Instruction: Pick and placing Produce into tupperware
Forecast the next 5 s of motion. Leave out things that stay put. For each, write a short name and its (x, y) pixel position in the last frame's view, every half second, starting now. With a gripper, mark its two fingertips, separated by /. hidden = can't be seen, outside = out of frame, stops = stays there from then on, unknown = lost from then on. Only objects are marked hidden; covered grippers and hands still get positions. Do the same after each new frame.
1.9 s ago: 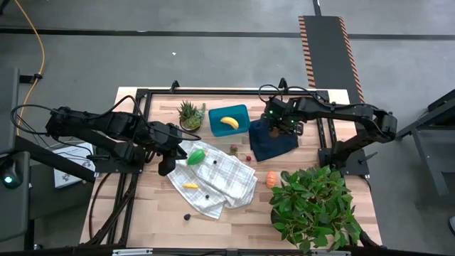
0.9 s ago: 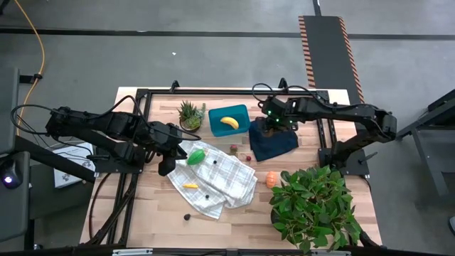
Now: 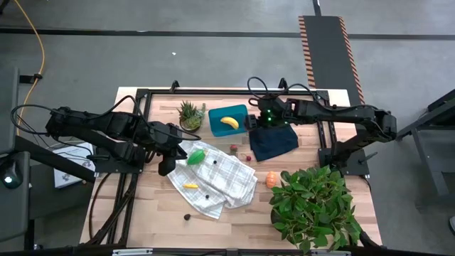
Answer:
brown kiwi: (257, 127) (254, 124) (247, 122) (241, 119) (235, 117) (232, 118) (230, 119) (226, 122) (220, 127) stops
robot's right gripper: (244, 124)/(252, 123) (241, 121)/(248, 120) (239, 114)/(245, 113) (232, 112)/(238, 111) (225, 113)/(233, 111) (225, 116)/(233, 113) (226, 119)/(234, 116) (225, 120)/(234, 117) (223, 118)/(232, 115) (221, 117)/(231, 115) (220, 112)/(230, 109)

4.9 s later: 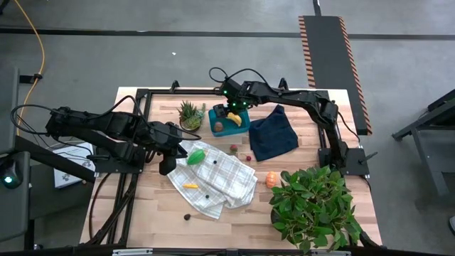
robot's right gripper: (220, 115)/(229, 112) (225, 107)/(235, 102) (228, 111)/(237, 106) (233, 103)/(243, 97) (241, 100)/(252, 94) (250, 110)/(261, 104) (262, 126)/(272, 124) (261, 142)/(271, 139) (259, 148)/(269, 145) (258, 150)/(268, 148) (256, 149)/(266, 148)

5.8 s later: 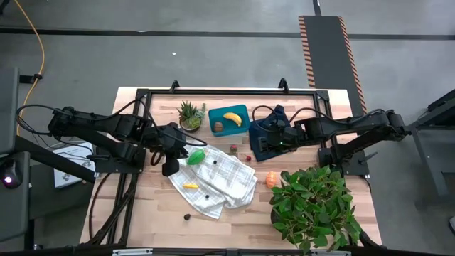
robot's right gripper: (256, 150)/(267, 150) (257, 150)/(267, 150) (257, 150)/(267, 150) (257, 150)/(267, 150) (257, 150)/(267, 150) (257, 150)/(267, 150) (257, 150)/(267, 150) (265, 158)/(276, 158) (266, 167)/(278, 167) (266, 178)/(278, 178) (264, 181)/(277, 181)

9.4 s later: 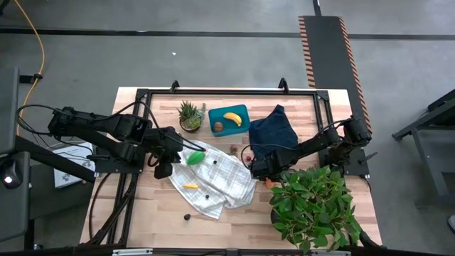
orange ridged toy produce: (271, 180) (271, 180) (270, 179) (269, 177) (268, 175) (262, 164) (255, 151) (249, 140) (244, 130) (239, 122) (235, 116)
robot's left gripper: (180, 160)/(180, 162) (180, 160)/(180, 162) (180, 160)/(180, 162) (180, 160)/(180, 162) (180, 160)/(180, 162) (180, 160)/(180, 162) (180, 160)/(180, 162) (181, 160)/(181, 162) (183, 157)/(183, 159) (184, 153)/(185, 154) (184, 150)/(185, 151)
robot's right gripper: (265, 180)/(275, 181) (266, 180)/(275, 181) (265, 180)/(275, 181) (263, 180)/(273, 180) (263, 178)/(273, 177) (257, 166)/(267, 164) (250, 152)/(260, 150) (248, 144)/(257, 140) (244, 137)/(251, 132) (239, 130)/(246, 125) (233, 122)/(239, 117)

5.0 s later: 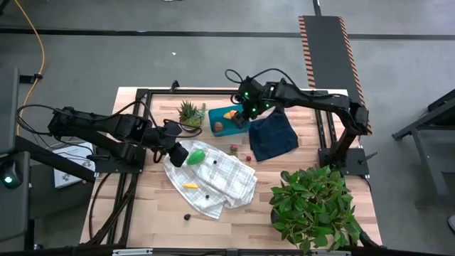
orange ridged toy produce: (235, 116) (232, 115) (230, 115) (230, 116) (230, 118) (228, 117) (230, 119) (230, 122) (229, 126) stops
robot's right gripper: (233, 122)/(239, 117) (229, 120)/(235, 116) (227, 121)/(232, 116) (226, 117)/(232, 113) (224, 120)/(230, 117) (223, 117)/(230, 113) (226, 118)/(233, 114) (228, 119)/(234, 115) (227, 120)/(234, 115) (224, 114)/(231, 109) (231, 114)/(238, 106)

